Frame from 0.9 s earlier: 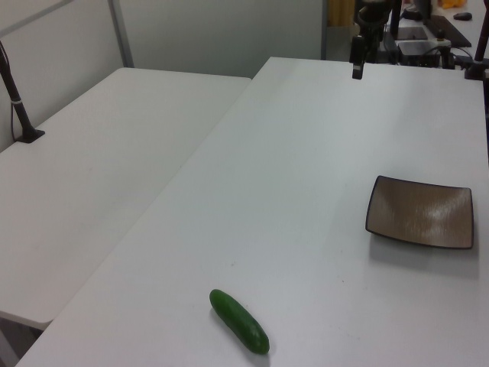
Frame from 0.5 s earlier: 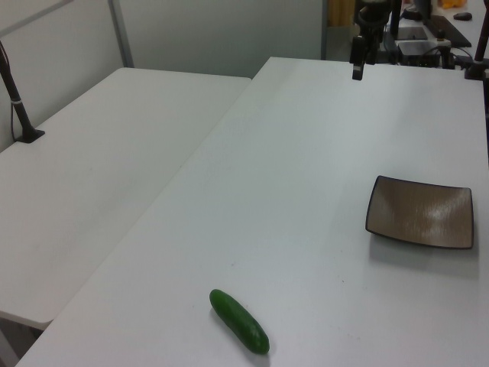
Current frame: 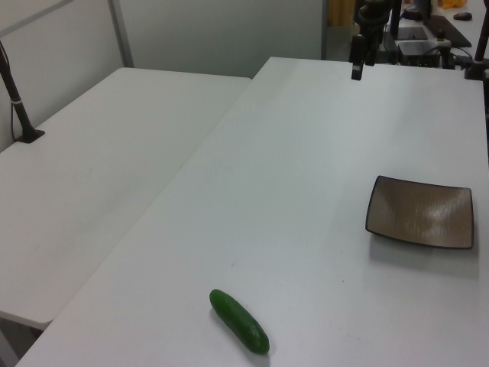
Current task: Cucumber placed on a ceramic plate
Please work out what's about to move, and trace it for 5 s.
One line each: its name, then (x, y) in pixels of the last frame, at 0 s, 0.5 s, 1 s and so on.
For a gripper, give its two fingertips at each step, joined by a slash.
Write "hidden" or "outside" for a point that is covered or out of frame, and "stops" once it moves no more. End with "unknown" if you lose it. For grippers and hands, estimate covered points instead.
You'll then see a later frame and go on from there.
green cucumber: (239, 321) (239, 321) (239, 321) (239, 321) (239, 321) (239, 321) (239, 321) (238, 322) (234, 319) (232, 295) (253, 249)
gripper: (370, 66)/(357, 80) (353, 90)/(341, 101) (317, 147)/(305, 161) (287, 216)/(261, 230) (276, 267)/(243, 283) (261, 304)/(227, 320) (260, 314)/(227, 332) (252, 326)/(234, 337) (245, 329)/(231, 337) (240, 308)/(225, 316) (262, 255)/(249, 261)

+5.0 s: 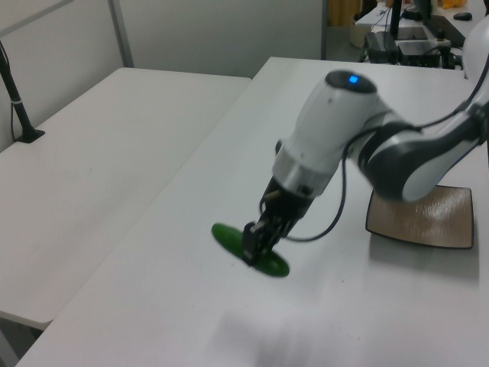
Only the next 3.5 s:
green cucumber: (251, 250) (317, 219) (376, 208) (404, 214) (414, 216) (416, 215) (415, 209) (423, 219)
gripper: (260, 257)/(247, 264) (321, 219)/(312, 230) (389, 200)/(387, 213) (408, 207)/(406, 227) (405, 194)/(401, 224) (378, 143)/(371, 167) (369, 97)/(360, 113) (366, 85)/(358, 100)

